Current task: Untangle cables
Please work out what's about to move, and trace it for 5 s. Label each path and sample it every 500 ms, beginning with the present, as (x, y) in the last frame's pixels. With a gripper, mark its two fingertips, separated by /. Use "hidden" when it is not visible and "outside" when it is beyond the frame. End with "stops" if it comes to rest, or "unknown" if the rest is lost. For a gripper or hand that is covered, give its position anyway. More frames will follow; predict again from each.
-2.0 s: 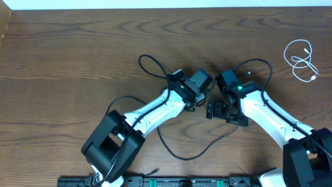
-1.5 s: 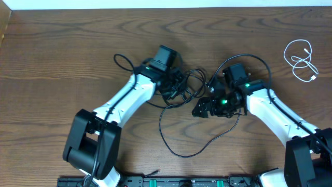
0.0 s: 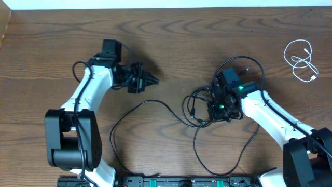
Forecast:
black cable with silver plug: (220, 122) (220, 122) (223, 122) (223, 122) (223, 122) (223, 122) (223, 121) (224, 120) (219, 117) (201, 114) (198, 114)
black cable with blue plug: (160, 123) (160, 123) (161, 123) (161, 123) (161, 123) (161, 123) (161, 123) (161, 123) (159, 122) (151, 124) (151, 123)
robot's left gripper: (158, 82)/(158, 81) (158, 99)/(167, 89) (167, 100)/(179, 97) (200, 93)/(213, 103) (206, 90)/(214, 104) (206, 92)/(214, 105) (209, 90)/(217, 103) (211, 90)/(212, 91) (198, 86)/(199, 86) (183, 94)/(184, 94) (181, 93)/(181, 93)
robot's right gripper: (212, 117)/(212, 117) (203, 114)/(212, 112) (218, 100)/(233, 102) (223, 98)/(244, 102) (227, 95)/(248, 101) (244, 89)/(265, 100) (241, 94)/(261, 105) (240, 93)/(259, 104) (228, 97)/(241, 102) (212, 101)/(219, 99) (204, 101)/(209, 97)

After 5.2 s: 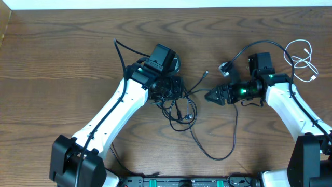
black cable with blue plug: (151, 123) (151, 123) (151, 123) (151, 123) (151, 123) (151, 123) (158, 121) (182, 117) (182, 120) (183, 129) (184, 135)
robot's right gripper: (206, 97)/(218, 94) (208, 85)/(229, 80) (188, 101)/(196, 94) (183, 102)/(188, 97) (184, 102)/(190, 97) (186, 103)/(186, 103) (199, 95)/(199, 95) (239, 85)/(239, 85) (246, 94)/(246, 94) (223, 102)/(244, 101) (206, 98)/(226, 91)

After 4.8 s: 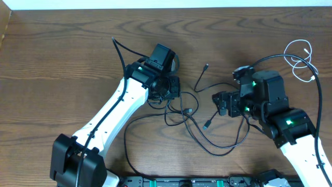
black cable with silver plug: (200, 110) (200, 110) (200, 110) (206, 106) (215, 102) (215, 105) (211, 106) (209, 105) (207, 103) stops
robot's left gripper: (174, 94)/(175, 93) (175, 95)/(176, 95) (177, 96)/(178, 96) (177, 96)/(178, 96) (176, 96)/(177, 96) (179, 97)/(180, 97) (194, 100)/(195, 100) (185, 89)/(186, 89) (186, 82)/(186, 82) (187, 78)/(188, 78) (182, 83)/(191, 70)
robot's right gripper: (213, 97)/(235, 92) (192, 100)/(207, 91) (189, 97)/(194, 93) (201, 83)/(201, 83) (250, 81)/(250, 81) (244, 95)/(244, 95) (219, 102)/(235, 101) (200, 109)/(214, 101) (193, 100)/(201, 92) (181, 105)/(187, 96) (184, 99)/(184, 99)

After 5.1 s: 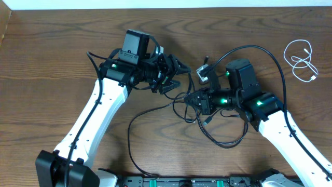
black cable with silver plug: (205, 103) (201, 110) (201, 110) (201, 110) (204, 109) (207, 109) (210, 109) stops
robot's left gripper: (180, 82)/(190, 70) (165, 90)/(180, 81) (149, 102)/(162, 100) (155, 103)/(166, 103) (159, 99)/(165, 100) (171, 103)/(172, 103) (180, 104)/(181, 104) (185, 106)/(185, 107) (185, 107)/(186, 107) (186, 106)/(186, 107) (184, 109)/(184, 109)
robot's right gripper: (185, 100)/(186, 100) (190, 96)/(205, 90) (197, 96)/(210, 94) (191, 97)/(202, 96) (189, 96)/(201, 95) (186, 89)/(192, 90) (188, 87)/(193, 90) (190, 85)/(195, 90) (187, 88)/(192, 92) (182, 92)/(186, 96) (188, 80)/(197, 88)

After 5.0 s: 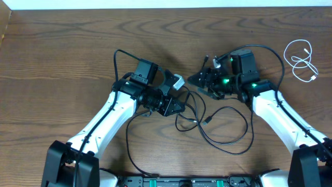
black cable with silver plug: (211, 109) (212, 109) (211, 108) (209, 109) (206, 113) (204, 117) (203, 117) (203, 117) (203, 117) (199, 114) (195, 111)
robot's left gripper: (184, 109)/(184, 109) (191, 109)/(191, 109) (193, 110)/(193, 110) (193, 110)/(193, 111) (188, 112)/(188, 112) (173, 104)/(174, 104) (167, 101)/(177, 100) (164, 112)/(175, 109) (170, 116)/(171, 116) (150, 117)/(151, 117) (155, 94)/(156, 94)
robot's right gripper: (188, 80)/(197, 88) (187, 84)/(197, 92) (183, 85)/(190, 92) (184, 90)/(184, 90) (195, 99)/(195, 99) (197, 102)/(197, 102) (194, 104)/(194, 104) (194, 102)/(194, 102) (199, 99)/(199, 99) (234, 98)/(234, 98) (237, 82)/(244, 86)

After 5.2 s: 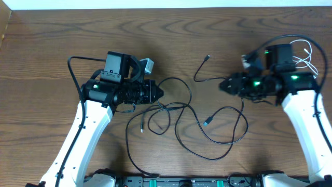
black cable with silver plug: (193, 110) (196, 110) (202, 109) (210, 107) (219, 106) (227, 103) (229, 98) (232, 92) (236, 94) (234, 93) (228, 81)
robot's left gripper: (163, 93)/(164, 93) (178, 97)/(179, 97) (182, 99)/(182, 99) (182, 99)/(182, 99) (179, 105)/(179, 105) (173, 106)/(173, 106) (174, 89)/(175, 88) (175, 79)/(176, 79) (177, 80)/(177, 80) (175, 85)/(181, 77) (169, 91)/(181, 81)
robot's right gripper: (218, 87)/(230, 90) (194, 89)/(208, 88) (200, 84)/(213, 84) (245, 72)/(260, 75) (310, 68)/(325, 77) (312, 73)/(330, 84) (256, 80)/(275, 90) (227, 86)/(238, 85) (187, 107)/(196, 93) (191, 94)/(191, 94) (256, 44)/(256, 44)

